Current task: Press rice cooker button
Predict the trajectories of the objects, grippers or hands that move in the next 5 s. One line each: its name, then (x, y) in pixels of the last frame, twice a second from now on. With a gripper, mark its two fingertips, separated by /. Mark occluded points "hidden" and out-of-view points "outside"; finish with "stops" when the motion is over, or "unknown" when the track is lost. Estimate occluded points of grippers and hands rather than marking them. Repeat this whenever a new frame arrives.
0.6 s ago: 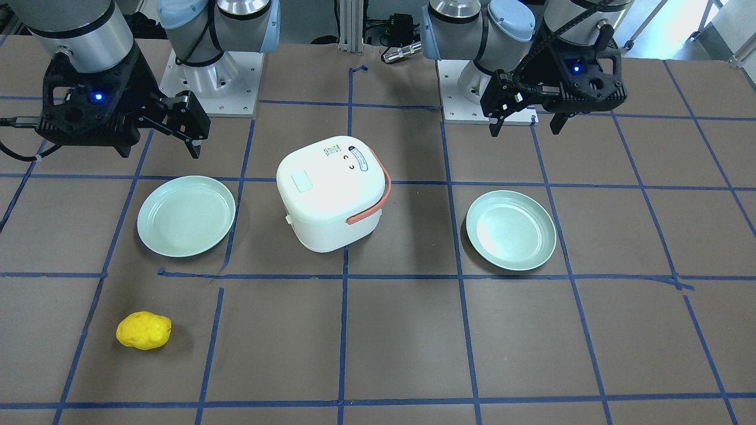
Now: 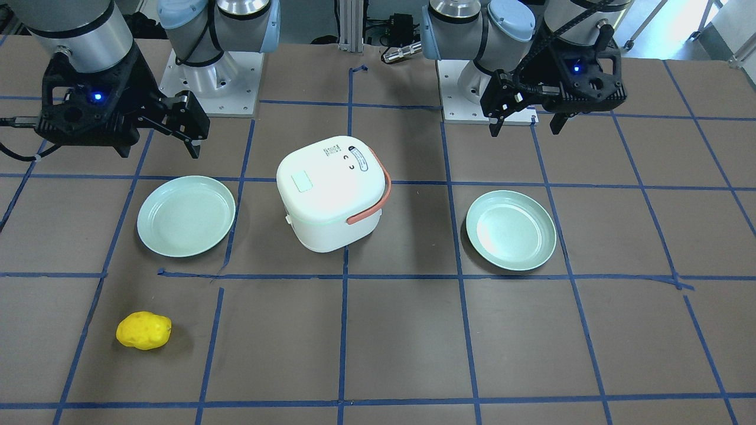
robot's right gripper: (190, 153)/(124, 151) (190, 154)/(124, 151) (190, 154)/(124, 152) (192, 155)/(128, 153) (195, 157)/(130, 155) (196, 159)/(133, 157) (214, 158)/(159, 157) (235, 157)/(218, 158) (263, 158)/(263, 158) (286, 167)/(286, 167) (294, 178)/(294, 178)

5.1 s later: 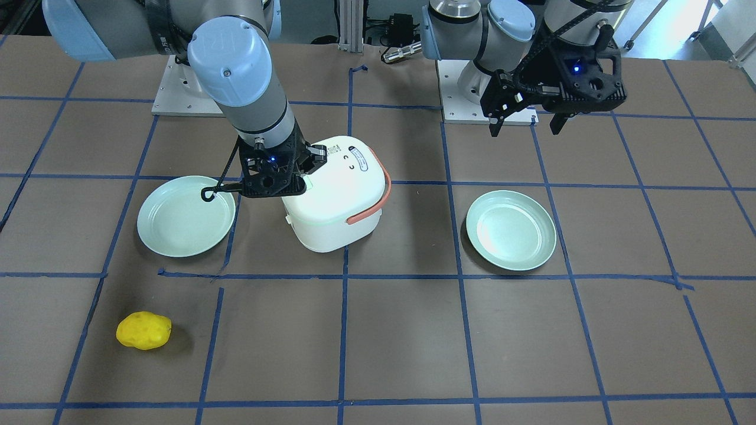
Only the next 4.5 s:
white rice cooker: (333, 194) (333, 193) (333, 193) (334, 191) (338, 182) stops
robot's right gripper: (295, 181)/(294, 181) (295, 185)/(295, 185) (298, 185)/(298, 185) (297, 186)/(293, 186) (300, 175)/(252, 172) (265, 180)/(203, 175) (208, 189)/(143, 185) (181, 192)/(114, 187) stops

